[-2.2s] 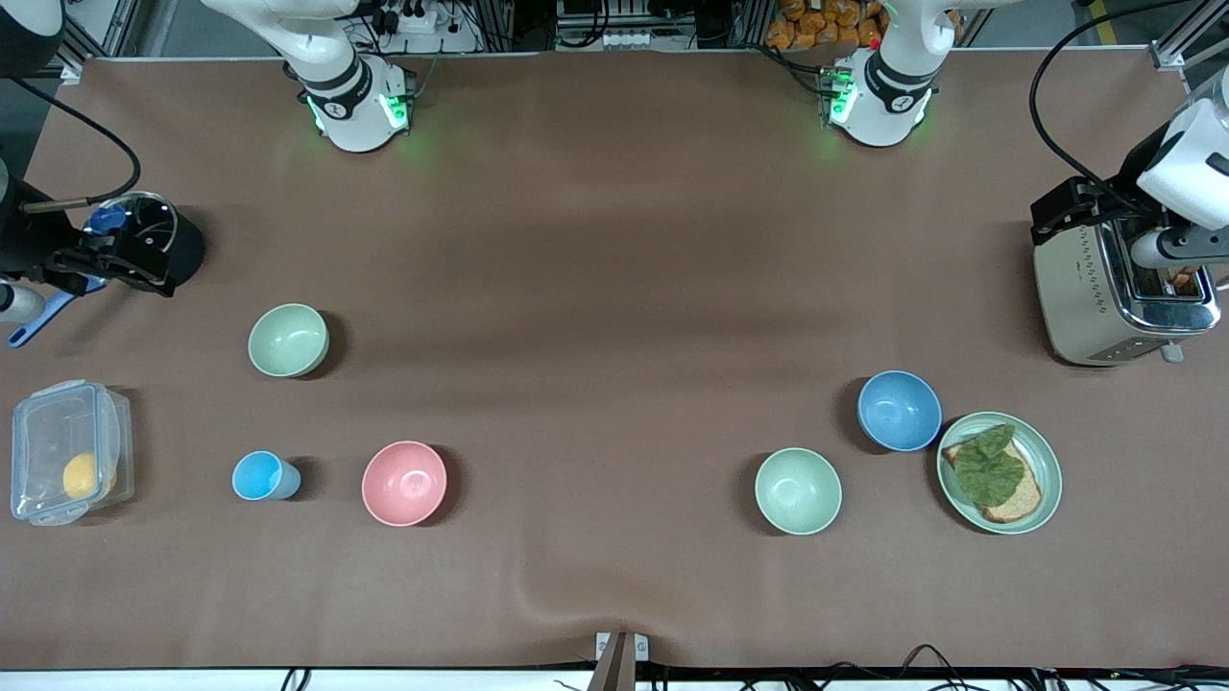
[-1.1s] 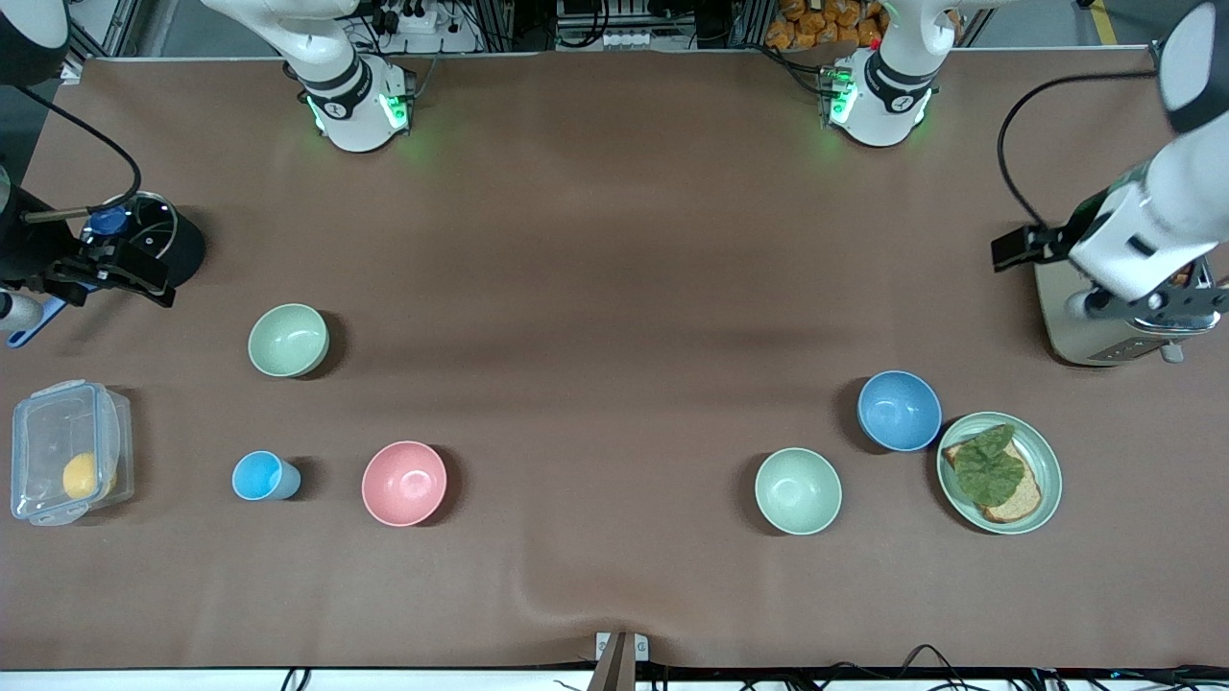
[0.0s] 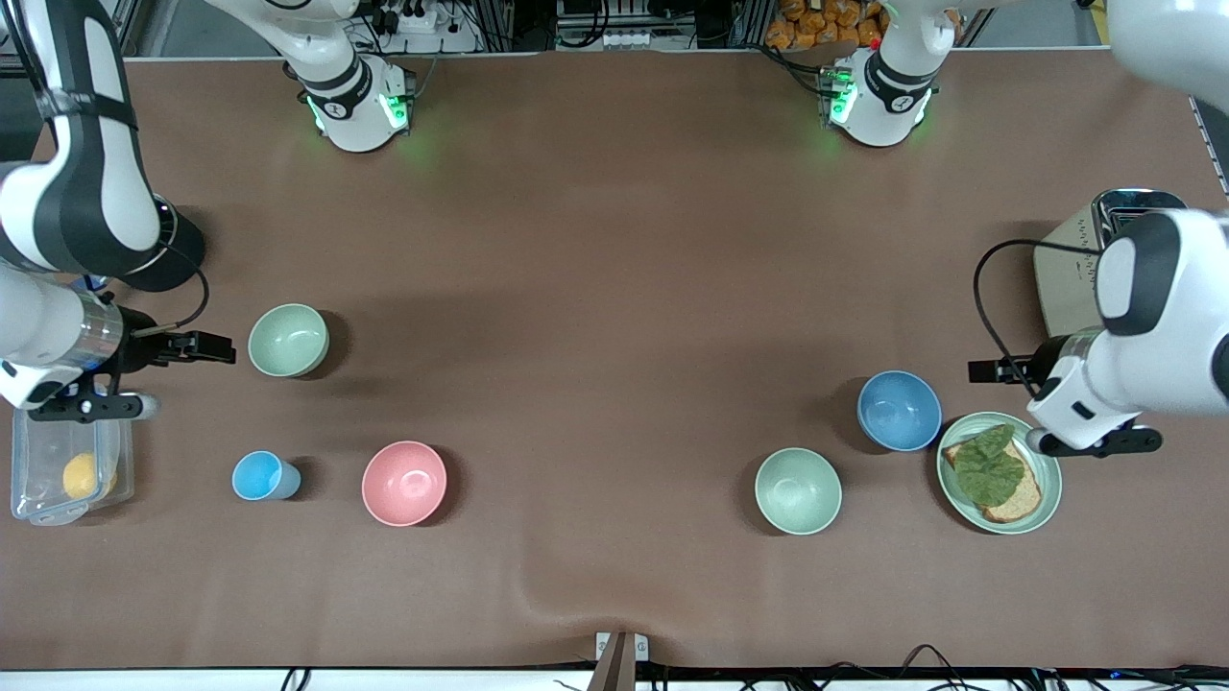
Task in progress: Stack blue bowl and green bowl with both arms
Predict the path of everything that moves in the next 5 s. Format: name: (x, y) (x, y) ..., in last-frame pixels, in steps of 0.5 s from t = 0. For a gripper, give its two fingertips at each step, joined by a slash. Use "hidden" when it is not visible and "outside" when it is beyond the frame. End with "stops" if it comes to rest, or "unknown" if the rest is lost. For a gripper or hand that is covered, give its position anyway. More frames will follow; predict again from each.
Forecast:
green bowl: (288, 340) (288, 340) (288, 340) (288, 342) (292, 349) (313, 350) (357, 345) (422, 344) (508, 329) (576, 319) (628, 314)
robot's left gripper: (976, 372)/(1042, 367) (931, 400)/(988, 396) (934, 422)/(986, 416) (923, 416)/(974, 410) (917, 412)/(964, 407) (933, 411)/(942, 410) (937, 412)/(941, 411) (942, 410)/(945, 409) (942, 403)/(945, 402) stops
robot's right gripper: (168, 361)/(230, 358) (207, 378)/(262, 370) (203, 385)/(250, 371) (239, 376)/(272, 366) (259, 370)/(261, 370) (267, 363)/(269, 363) (322, 349)/(324, 349) (378, 340)/(380, 340) (472, 314)/(473, 315) (556, 293)/(558, 294) (599, 301)/(601, 302)

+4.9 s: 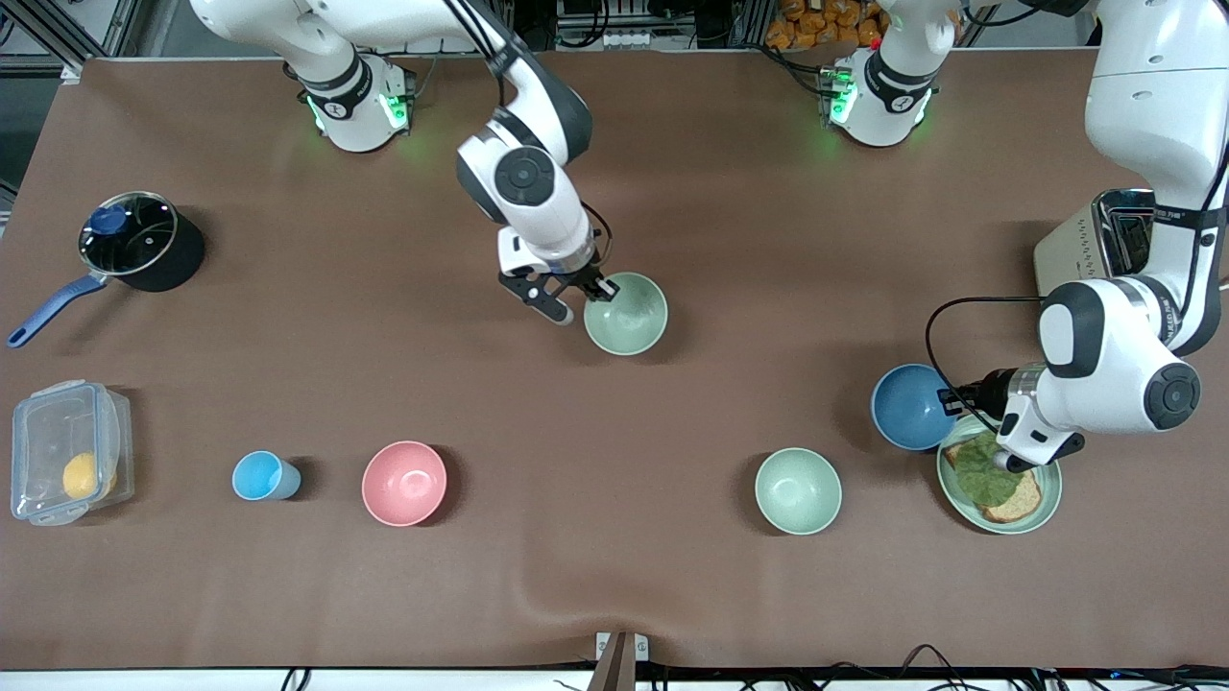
green bowl: (626, 313) (637, 319) (636, 315) (634, 317) (634, 317) (634, 317) hidden hidden hidden (658, 316) (660, 315)
blue bowl: (914, 407) (908, 409) (839, 382) (725, 328) (672, 315) (641, 316) (627, 318) (629, 320) (642, 317) (658, 312) (660, 311)
robot's left gripper: (942, 396)/(944, 395) (936, 395)/(938, 394) (865, 364)/(868, 362) (760, 314)/(763, 312) (709, 302)/(712, 301) (667, 299)/(669, 298) (656, 305)/(659, 304) (655, 308)/(661, 305) (641, 318)/(673, 301) (641, 325)/(687, 300) (682, 357)/(729, 326)
robot's right gripper: (594, 296)/(596, 297) (606, 300)/(607, 301) (590, 295)/(614, 315) (555, 305)/(584, 344) (548, 320)/(565, 367) (560, 333)/(570, 381) (581, 332)/(588, 379) (589, 322)/(598, 368) stops

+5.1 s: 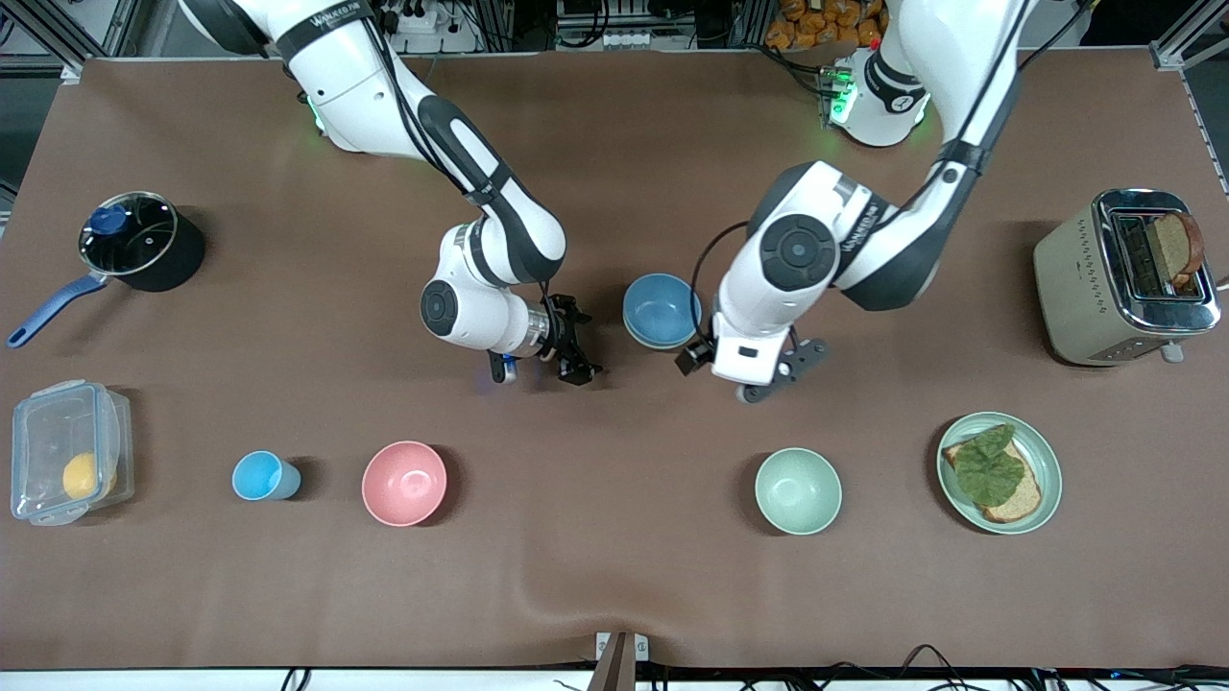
robot's left gripper: (693, 365)/(741, 334) (750, 403)/(795, 366) (836, 440)/(878, 398) (899, 418)/(950, 385) (946, 348)/(1008, 329) (970, 329)/(1033, 312) (986, 301)/(1058, 295) (980, 262)/(1057, 265) (997, 246)/(1076, 248) stops
robot's right gripper: (588, 322)/(598, 367) (534, 315)/(553, 361) (391, 300)/(425, 343) (263, 307)/(307, 343) (130, 297)/(185, 294) (52, 284)/(126, 272) (65, 235)/(150, 227) stops

